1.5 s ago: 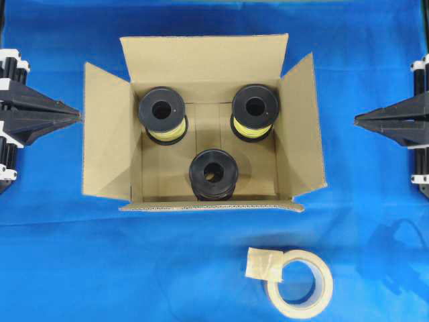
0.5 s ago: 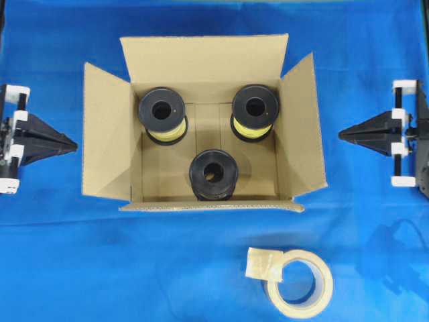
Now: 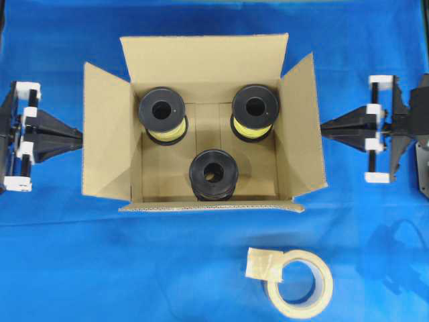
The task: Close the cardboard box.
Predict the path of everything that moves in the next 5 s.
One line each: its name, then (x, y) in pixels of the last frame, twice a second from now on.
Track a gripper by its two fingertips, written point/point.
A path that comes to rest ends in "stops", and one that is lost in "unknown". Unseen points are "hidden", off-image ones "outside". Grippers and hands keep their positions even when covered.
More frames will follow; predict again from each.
cardboard box: (205, 124) (207, 123) (208, 123) (208, 123) (208, 118) (208, 114) stops
robot's left gripper: (86, 140)/(86, 143) (127, 131)/(127, 134) (176, 125)/(176, 128) (189, 125)/(189, 128) (225, 81)/(226, 84) (232, 72)/(233, 75) (233, 77)/(233, 80) (231, 79)/(231, 81) (229, 80)/(230, 83) (229, 82)/(230, 84) (229, 84)/(230, 86)
robot's right gripper: (319, 134)/(320, 129) (280, 125)/(280, 120) (243, 128)/(244, 123) (239, 134)/(240, 129) (239, 135)/(240, 130) (239, 135)/(240, 130) (237, 134)/(238, 129) (254, 142)/(254, 135) (287, 260)/(285, 253) (279, 232)/(277, 226) (269, 162)/(269, 157)

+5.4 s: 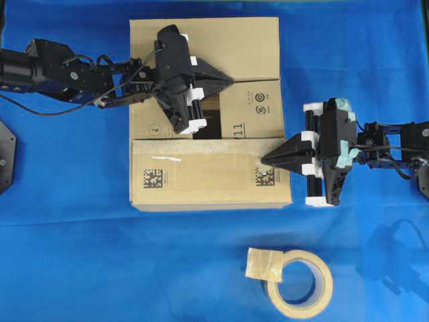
cardboard box: (208, 114) (208, 114) (208, 114) (208, 114) (208, 118) (208, 132) (209, 144) stops
robot's left gripper: (229, 84)/(230, 87) (232, 71)/(232, 74) outside outside (201, 10)/(202, 13) (207, 53)/(207, 56) (199, 104)/(200, 107) (187, 116)/(188, 119) (188, 116)/(188, 119) (185, 119)/(186, 121) (161, 121)/(161, 124)
robot's right gripper: (266, 165)/(266, 160) (264, 164)/(265, 159) (263, 163)/(263, 158) (263, 163)/(263, 158) (263, 163)/(263, 158) (262, 162)/(262, 156) (262, 159)/(262, 154) (262, 155)/(262, 149) (261, 138)/(262, 133) stops

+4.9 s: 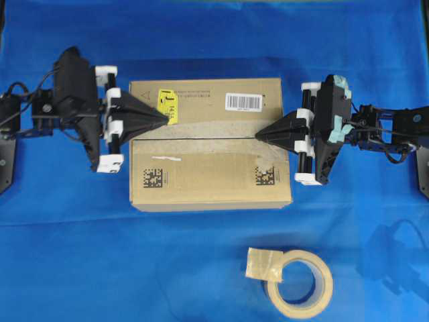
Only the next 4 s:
robot's left gripper: (165, 119)/(165, 122) (153, 137)/(153, 140) (152, 139)/(152, 142) stops

